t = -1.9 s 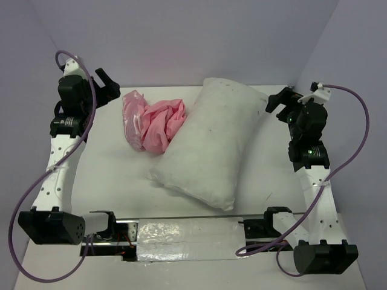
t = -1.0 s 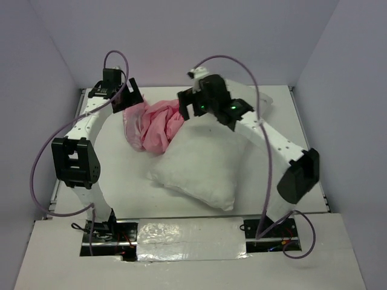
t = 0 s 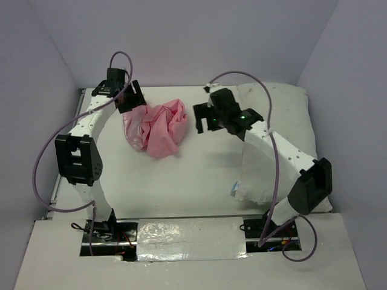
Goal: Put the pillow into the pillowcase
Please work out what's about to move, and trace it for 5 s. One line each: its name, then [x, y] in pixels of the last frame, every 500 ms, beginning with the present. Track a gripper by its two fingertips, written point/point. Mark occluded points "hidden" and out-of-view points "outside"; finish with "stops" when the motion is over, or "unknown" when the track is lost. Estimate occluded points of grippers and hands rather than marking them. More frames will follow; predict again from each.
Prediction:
pink pillowcase: [155, 127] [155, 127] [156, 113] [166, 77] [174, 80] [174, 112] [174, 145] [151, 153] [139, 155] stops
robot's left gripper: [132, 110]/[146, 104] [142, 111]/[153, 106] [144, 112]/[144, 112] [94, 54]/[94, 54] [96, 122]/[109, 111] [94, 134]/[110, 120] [146, 127]/[162, 122] [122, 135]/[137, 126] [106, 140]/[120, 130] [141, 111]/[158, 106] [149, 123]/[165, 119]
robot's right gripper: [198, 126]/[217, 121] [156, 110]/[176, 111] [164, 105]/[164, 105] [219, 40]/[219, 40] [227, 121]/[244, 122] [224, 130]/[242, 131] [201, 142]/[219, 139] [173, 146]/[189, 142] [169, 131]/[186, 126] [200, 120]/[217, 120] [196, 121]/[211, 121]

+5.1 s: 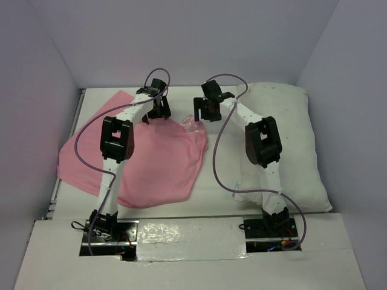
pink pillowcase: [138, 156] [138, 154] [139, 145] [137, 146] [136, 152] [135, 160] [133, 168] [133, 168] [136, 161] [152, 127] [158, 114]
robot's left gripper: [149, 123]/[165, 119] [162, 119]/[162, 119] [143, 92]/[143, 92] [142, 100]/[142, 100] [139, 152]/[139, 152] [141, 148]/[141, 148] [137, 148]/[137, 148] [137, 148]/[137, 148] [135, 121]/[135, 121] [99, 83]/[99, 83] [61, 66]/[61, 66]
robot's right gripper: [196, 121]/[210, 121] [206, 124]/[208, 124] [220, 112]/[221, 112] [183, 107]/[194, 106] [166, 108]/[178, 108] [169, 133]/[169, 133] [186, 146]/[197, 144] [198, 134]/[210, 134] [209, 129]/[209, 129] [228, 95]/[228, 95] [241, 64]/[241, 64]

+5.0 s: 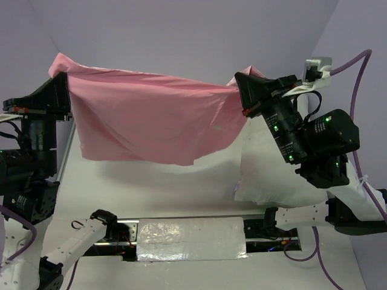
pink pillowcase: [157, 113] [176, 128] [154, 136] [148, 133] [151, 137] [167, 140] [170, 140] [173, 141] [174, 141] [173, 139] [167, 96]
robot's left gripper: [62, 70]/[62, 70] [131, 43]/[131, 43] [121, 91]/[140, 84] [85, 152]/[99, 137] [81, 154]/[94, 138] [82, 171]/[94, 154] [77, 185]/[83, 167] [69, 174]/[74, 156] [80, 163]/[80, 163] [79, 159]/[79, 159] [70, 85]/[70, 85]
robot's right gripper: [239, 70]/[239, 70] [237, 46]/[237, 46] [204, 96]/[221, 100] [150, 132]/[166, 124] [163, 163]/[176, 153] [204, 152]/[218, 148] [156, 174]/[161, 158] [175, 186]/[178, 169] [196, 187]/[207, 172] [203, 191]/[217, 181] [208, 109]/[208, 109]

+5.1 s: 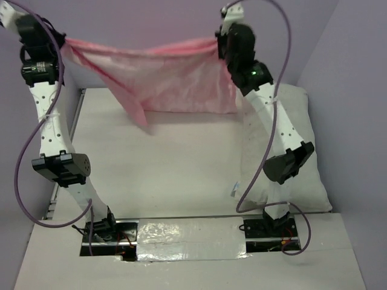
pink pillowcase: [164, 77] [141, 48] [152, 71] [153, 76] [148, 72] [147, 126] [145, 143] [145, 143] [143, 145] [140, 147] [140, 147]
robot's left gripper: [54, 32]/[54, 32] [8, 5]/[8, 5] [20, 10]/[20, 10] [55, 13]/[55, 13] [45, 51]/[45, 51] [62, 148]/[63, 144] [52, 146]/[58, 126] [111, 128]/[126, 117] [98, 148]/[111, 136] [88, 142]/[101, 129] [87, 104]/[102, 90]
robot's right gripper: [223, 42]/[223, 42] [245, 27]/[245, 27] [247, 5]/[247, 5] [234, 4]/[234, 4] [215, 60]/[215, 60] [184, 163]/[186, 158] [184, 159]/[196, 145] [192, 132]/[209, 129] [187, 156]/[204, 152] [189, 147]/[207, 142] [259, 100]/[279, 108]

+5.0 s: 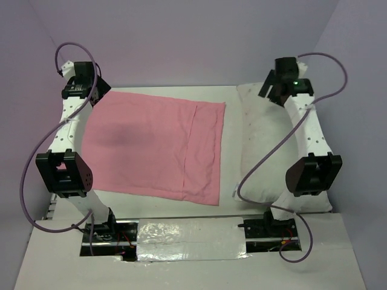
white pillow: [280, 148] [280, 148] [275, 134] [226, 121] [250, 134] [260, 133] [265, 154] stops
robot's left gripper: [88, 105]/[103, 90] [89, 109]/[104, 95] [87, 110]/[102, 97] [85, 115]/[100, 101] [87, 115]/[102, 101] [89, 114]/[105, 100] [94, 108]/[110, 96] [97, 107]/[114, 95] [99, 107]/[115, 95] [99, 112]/[115, 100] [104, 115]/[120, 103]
robot's right gripper: [265, 97]/[285, 106] [264, 106]/[279, 112] [268, 84]/[268, 84] [228, 109]/[228, 109] [260, 117]/[260, 117] [251, 121]/[251, 121] [223, 138]/[238, 133] [192, 120]/[213, 115] [197, 113]/[220, 110] [201, 111]/[223, 109] [192, 112]/[214, 110]

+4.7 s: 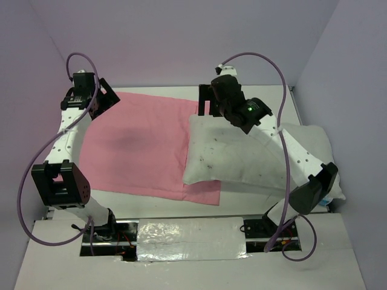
white pillow: [263, 155] [263, 155] [263, 155] [263, 155] [263, 155] [264, 153] [266, 149] [270, 148] [275, 148] [277, 148] [278, 147]
robot's left gripper: [101, 112]/[117, 101] [105, 116]/[122, 105] [106, 117]/[123, 106] [106, 117]/[123, 106] [106, 117]/[123, 106] [107, 117]/[123, 106] [128, 113]/[146, 107] [175, 138]/[190, 141] [180, 143]/[192, 147] [180, 150]/[190, 153] [181, 152]/[184, 153]
robot's right gripper: [201, 107]/[224, 106] [189, 128]/[209, 124] [197, 141]/[215, 136] [192, 130]/[211, 123] [193, 132]/[211, 123] [206, 133]/[206, 133] [218, 116]/[219, 116] [237, 114]/[238, 114] [243, 116]/[244, 116] [247, 116]/[248, 116] [250, 116]/[251, 116]

